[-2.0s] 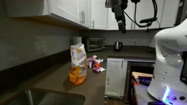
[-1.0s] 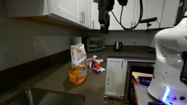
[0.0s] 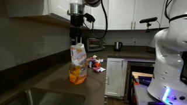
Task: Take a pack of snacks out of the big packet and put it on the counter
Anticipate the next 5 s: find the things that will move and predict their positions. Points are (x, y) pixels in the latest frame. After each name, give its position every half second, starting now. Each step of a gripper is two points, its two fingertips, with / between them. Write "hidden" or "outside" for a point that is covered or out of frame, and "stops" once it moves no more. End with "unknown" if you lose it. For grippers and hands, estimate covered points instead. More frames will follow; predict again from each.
large orange and white snack bag: (78, 64) (78, 64) (79, 65) (78, 65) (79, 65) (80, 66) (77, 67) (75, 68) (73, 68) (74, 67) (77, 66)
gripper: (79, 43)/(74, 45) (80, 43)/(76, 46) (81, 50)/(77, 54) (81, 55)/(79, 60) (82, 57)/(80, 62) (84, 63)/(82, 69) (79, 67)/(76, 73) (77, 72)/(75, 79) (75, 73)/(74, 77) (77, 71)/(77, 72) (81, 69)/(81, 69)

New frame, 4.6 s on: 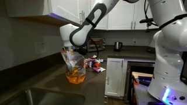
large orange and white snack bag: (74, 67) (77, 66) (79, 65) (79, 65) (79, 65) (79, 65) (78, 66) (79, 66) (79, 67) (79, 67) (80, 66)
gripper: (78, 71)/(77, 71) (82, 67)/(82, 67) (83, 57)/(83, 57) (81, 50)/(81, 50) (80, 46)/(80, 47) (78, 52)/(76, 55) (80, 61)/(79, 67) (82, 66)/(81, 73) (84, 71)/(84, 77) (83, 72)/(83, 75) (84, 66)/(84, 68)

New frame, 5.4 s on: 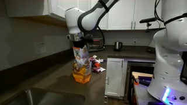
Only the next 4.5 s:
small purple and white snack pack: hidden hidden (80, 49) (79, 43) (78, 35) (82, 35) (88, 41) (89, 51) (89, 63) (89, 65)
gripper: (83, 60)/(83, 62) (83, 55)/(83, 57) (80, 49)/(80, 50) (78, 42)/(77, 44) (77, 34)/(76, 35) (83, 35)/(81, 36) (91, 41)/(89, 42) (91, 49)/(89, 50) (89, 52)/(87, 54) (89, 46)/(85, 49)

